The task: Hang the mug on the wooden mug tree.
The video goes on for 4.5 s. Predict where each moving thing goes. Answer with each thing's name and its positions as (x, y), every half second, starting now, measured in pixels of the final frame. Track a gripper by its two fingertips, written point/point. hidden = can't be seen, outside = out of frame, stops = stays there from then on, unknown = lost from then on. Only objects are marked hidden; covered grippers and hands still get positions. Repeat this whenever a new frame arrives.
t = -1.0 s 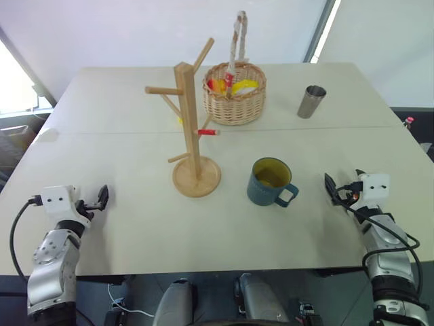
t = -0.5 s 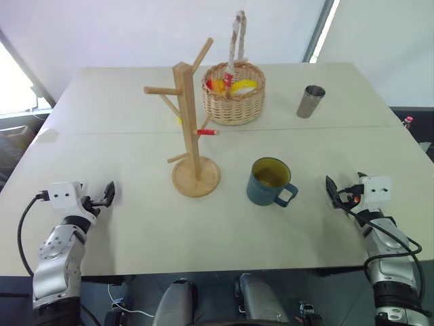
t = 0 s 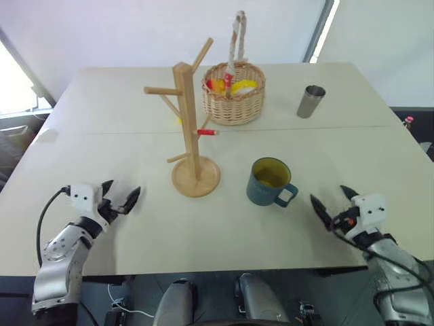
blue mug with yellow-green interior: (271, 182) (271, 182) (271, 181) (271, 180) (269, 200) (235, 174) (216, 162) (208, 156) (205, 157) (205, 160)
left gripper: (140, 187)/(113, 180) (188, 219)/(171, 194) (210, 244)/(199, 209) (214, 242)/(201, 207) (211, 243)/(199, 209) (185, 213)/(168, 185) (174, 196)/(155, 169) (175, 192)/(155, 165) (175, 184)/(153, 158) (176, 181)/(154, 156)
right gripper: (311, 194)/(340, 185) (269, 207)/(296, 192) (281, 201)/(309, 189) (280, 192)/(302, 184) (284, 192)/(289, 190) (245, 144)/(248, 139) (222, 130)/(224, 126) (213, 128)/(215, 121) (215, 133)/(221, 112) (233, 121)/(243, 83)

